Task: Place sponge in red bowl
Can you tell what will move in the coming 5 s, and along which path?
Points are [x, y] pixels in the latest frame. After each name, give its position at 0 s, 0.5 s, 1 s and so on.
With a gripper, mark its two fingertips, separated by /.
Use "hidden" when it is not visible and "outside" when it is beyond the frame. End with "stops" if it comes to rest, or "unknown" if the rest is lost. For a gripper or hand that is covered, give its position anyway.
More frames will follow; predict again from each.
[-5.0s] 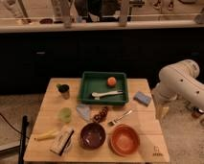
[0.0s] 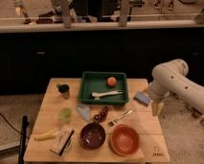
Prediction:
robot's right gripper: [155, 116]/[144, 95] [155, 116]/[143, 95] [154, 115]/[142, 95] [153, 115]/[140, 96] [151, 115]/[138, 96] [152, 114]/[138, 96] [152, 113]/[139, 96] [153, 113]/[139, 95] [154, 113]/[140, 96] [155, 112]/[141, 95] [156, 112]/[142, 96]

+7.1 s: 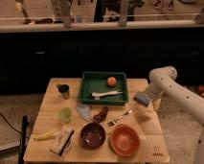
robot's right gripper: [156, 111]/[141, 97] [152, 111]/[143, 95] [151, 111]/[146, 94] [150, 109]/[148, 92] [148, 108]/[149, 92] [145, 107]/[147, 91] [144, 107]/[148, 92] [144, 107]/[149, 92] [144, 107]/[149, 93] [143, 106]/[147, 93] [143, 102]/[145, 97]

